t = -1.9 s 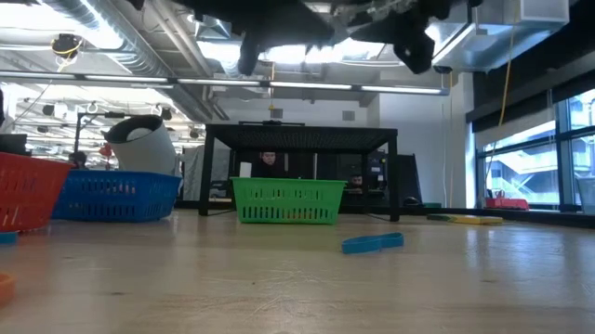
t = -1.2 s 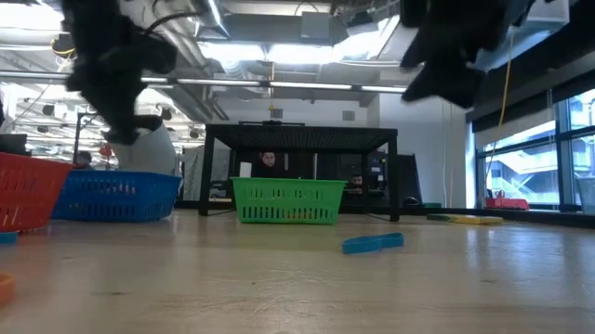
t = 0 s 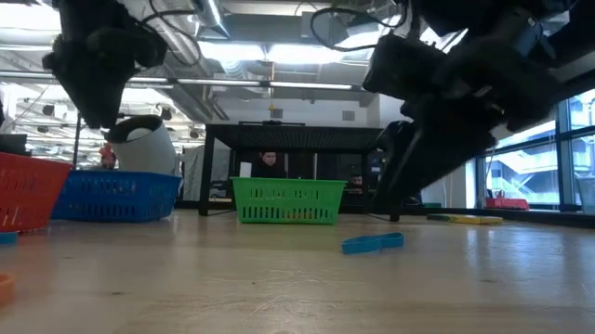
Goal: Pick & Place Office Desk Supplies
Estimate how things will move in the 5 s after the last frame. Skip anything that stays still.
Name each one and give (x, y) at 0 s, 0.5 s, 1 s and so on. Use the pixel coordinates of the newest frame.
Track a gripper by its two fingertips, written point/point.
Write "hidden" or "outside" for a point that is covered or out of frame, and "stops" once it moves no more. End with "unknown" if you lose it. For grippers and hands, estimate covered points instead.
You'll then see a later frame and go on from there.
blue rubber band: (373, 243) (373, 243) (377, 244) (361, 178) (330, 67) (321, 20) (326, 16) (331, 14) (293, 40) (165, 113) (122, 149)
robot's left gripper: (96, 131)/(108, 131) (117, 105)/(130, 102) (146, 101)/(159, 96) (189, 86)/(199, 80) (247, 34)/(252, 23) outside (334, 2)/outside outside (294, 35)/(294, 35) (159, 106)/(159, 106) (117, 134)/(117, 134)
robot's right gripper: (388, 198)/(374, 203) (405, 241)/(376, 232) (397, 258)/(388, 255) (384, 214)/(383, 214) (342, 73)/(342, 73) (334, 1)/(334, 3) outside outside/(337, 1) outside/(349, 9) outside outside

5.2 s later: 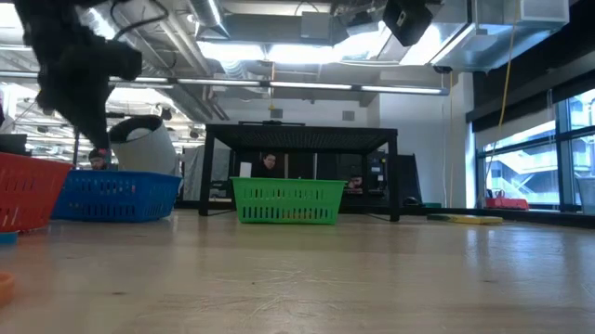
blue rubber band: hidden hidden hidden hidden hidden hidden hidden hidden (467, 59) (331, 45) (301, 11)
robot's left gripper: (104, 150)/(104, 150) (108, 153)/(111, 151) (100, 148)/(108, 142) (119, 119)/(123, 109) (125, 114)/(130, 105) (128, 113)/(132, 105) (133, 112)/(137, 105) (134, 112)/(139, 105) (157, 92)/(161, 82) (190, 41)/(189, 25) (243, 26)/(252, 5)
robot's right gripper: outside (408, 61)/(406, 87) (591, 121)/(593, 143) outside outside outside outside outside (414, 55)/(414, 55) (315, 36)/(315, 37) (306, 12)/(306, 12)

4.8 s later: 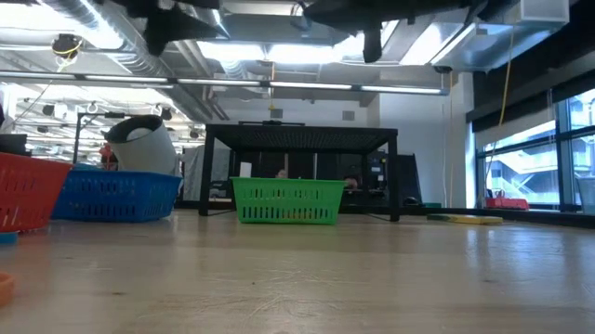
blue rubber band: (300, 16) (302, 5) (303, 8) (303, 5) (303, 4) (304, 4) (303, 12) (302, 19) (283, 48) (189, 114) (76, 152)
robot's left gripper: (219, 34)/(220, 9) outside (290, 3)/outside (300, 16)/outside (302, 8)/outside outside outside outside (297, 27)/(298, 27) (196, 107)/(196, 107) (88, 150)/(88, 150)
robot's right gripper: (306, 14)/(306, 15) (307, 2)/(307, 3) outside outside outside outside outside (304, 8)/(305, 12) (339, 21)/(341, 35) (362, 41)/(364, 57) (364, 42)/(367, 56)

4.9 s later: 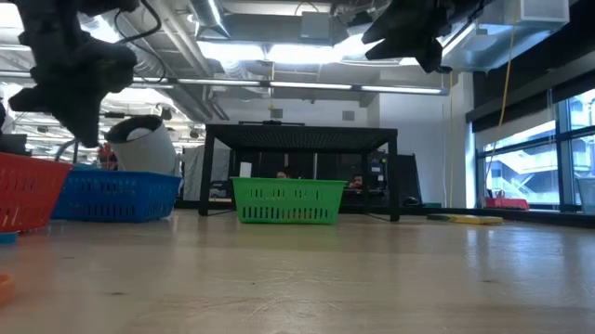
robot's left gripper: (92, 148)/(93, 148) (82, 156)/(88, 154) (131, 110)/(142, 99) (216, 34)/(219, 6) (131, 16)/outside outside (3, 208)/outside (21, 208)/(6, 210) outside (15, 208)/outside outside
robot's right gripper: (363, 43)/(367, 58) (366, 38)/(369, 53) (366, 38)/(369, 53) (366, 38)/(369, 53) (365, 37)/(368, 52) (363, 32)/(368, 51) (363, 32)/(368, 51) (365, 27)/(368, 48) stops

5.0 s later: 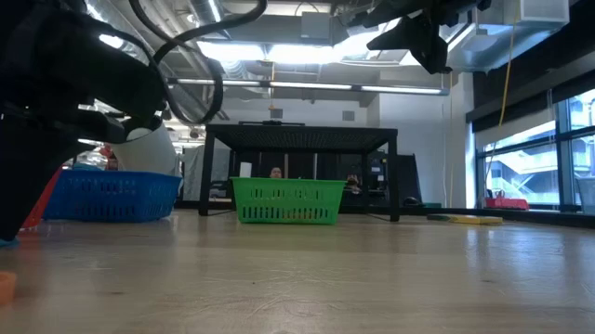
blue rubber band: (5, 239) (7, 240) (46, 204) (200, 69) hidden hidden (144, 44) (103, 98) hidden hidden hidden
robot's left gripper: outside outside (31, 199)/(30, 199) (216, 46)/(215, 45) outside outside (149, 31)/(149, 31) (97, 126)/(97, 126) (87, 155)/(89, 154) (105, 126)/(117, 122) (177, 51)/(169, 8)
robot's right gripper: (365, 27)/(368, 48) (365, 27)/(368, 48) (365, 27)/(368, 48) outside/(376, 19) outside outside/(377, 3) outside/(375, 10) outside/(370, 20) stops

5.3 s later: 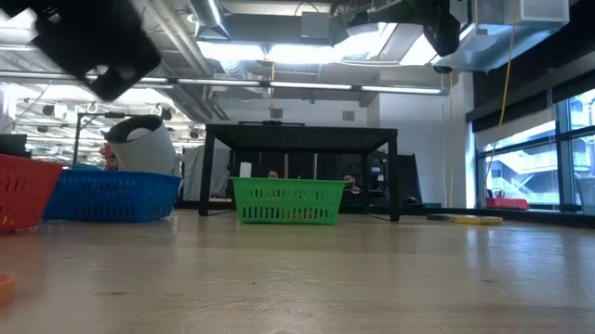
orange rubber band: (4, 289) (4, 289) (4, 289) (107, 209) hidden hidden (196, 50) (147, 99) (99, 148) hidden hidden
robot's left gripper: (142, 56)/outside (37, 260)/outside (33, 315)/outside (155, 166)/(154, 166) outside outside (230, 27)/(230, 27) (124, 114)/(125, 114) (95, 141)/(96, 142) (79, 138)/(93, 140) (127, 108)/(142, 107)
robot's right gripper: outside/(370, 21) outside/(372, 21) outside/(372, 22) outside/(372, 23) outside/(375, 16) outside/(378, 7) (377, 38)/(381, 58) (460, 140)/(466, 144) (488, 163)/(496, 161) (492, 197)/(504, 195) (472, 200)/(492, 199)

